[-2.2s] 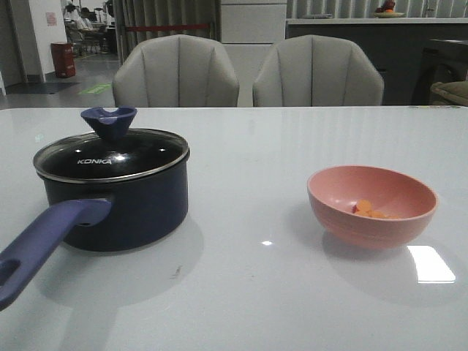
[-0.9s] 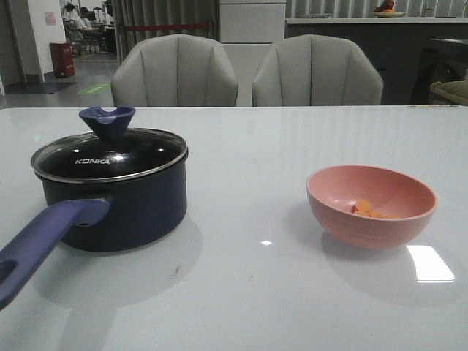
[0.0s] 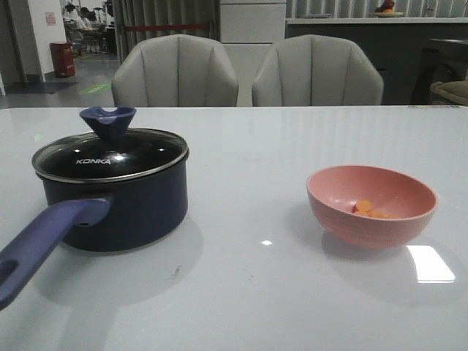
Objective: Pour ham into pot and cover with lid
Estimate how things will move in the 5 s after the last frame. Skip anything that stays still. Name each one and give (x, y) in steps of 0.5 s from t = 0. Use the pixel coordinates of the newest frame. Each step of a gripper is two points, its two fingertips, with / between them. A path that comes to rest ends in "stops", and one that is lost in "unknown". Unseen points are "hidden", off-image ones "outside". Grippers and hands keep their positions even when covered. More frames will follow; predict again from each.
glass lid with blue knob: (111, 151) (111, 151) (111, 151) (111, 151) (111, 151) (111, 151) (111, 151) (116, 135) (62, 109) (7, 127) (4, 203)
robot's left gripper: outside outside outside/(22, 55) (95, 95)/(149, 92) (110, 129)/(163, 129) (116, 136)/(168, 135) (121, 150)/(165, 149) (124, 143)/(162, 143) (80, 97)/(119, 95) outside outside

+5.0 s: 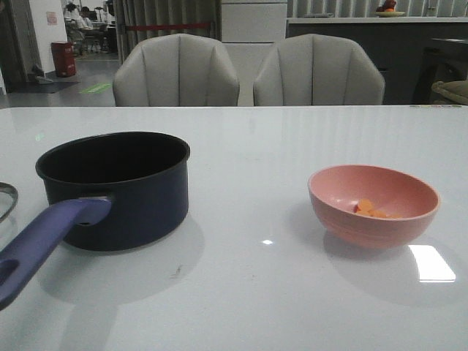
glass lid with blue knob: (4, 203) (6, 207) (8, 212) (10, 217) stops
pink bowl: (373, 206) (373, 206) (373, 206) (373, 206) (373, 206) (373, 206) (373, 206) (373, 206) (373, 206) (373, 206) (364, 197)
orange ham slices: (374, 214) (374, 214) (374, 214) (374, 214) (374, 214) (374, 214) (374, 214) (374, 214) (374, 214) (374, 214) (366, 203)
robot's left gripper: outside outside/(8, 226) outside outside outside stops
robot's right gripper: outside outside outside outside outside outside outside outside outside (409, 147)/(450, 157) (396, 176)/(411, 181)

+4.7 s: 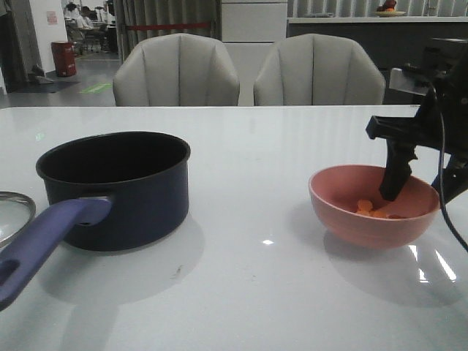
pink bowl: (373, 206) (358, 191) (261, 136) (163, 81) (101, 59) (98, 71) (137, 62) (248, 95) (357, 129) (350, 198) (351, 203)
orange ham slices: (374, 214) (361, 197) (265, 155) (170, 114) (112, 108) (109, 156) hidden hidden hidden hidden hidden
robot's right gripper: (394, 165)/(432, 174) (393, 170)/(408, 174) (258, 15)/(271, 18) outside outside (136, 2)/outside outside (286, 1)/(299, 1) (388, 98)/(402, 99) (377, 163)/(396, 165) (389, 112)/(420, 112)

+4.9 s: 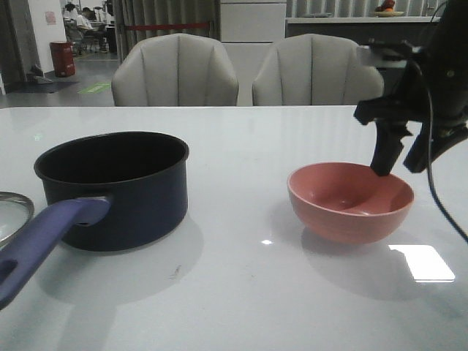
robot's left gripper: outside outside outside outside outside outside outside outside/(8, 180) outside/(2, 205) outside/(3, 225) outside
robot's right gripper: (381, 141)/(411, 141) outside outside stops

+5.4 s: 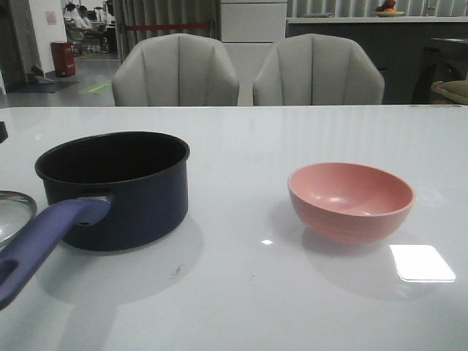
glass lid with blue knob: (12, 216) (10, 167) (16, 90) (112, 116) (117, 132) (112, 130) (109, 133) (112, 147) stops
robot's left gripper: outside outside outside/(32, 86) (121, 104)/(153, 107) (128, 120)/(160, 124) (122, 118)/(154, 124) (121, 122)/(153, 127) (127, 138)/(157, 144) (128, 142)/(166, 148) (127, 127)/(167, 132) (88, 67)/(132, 73)

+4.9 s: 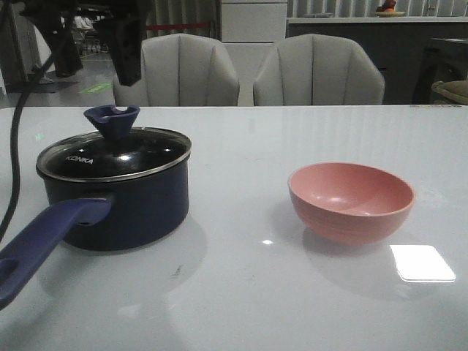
robot's left gripper: (108, 86)/(150, 92) outside/(14, 43) outside stops

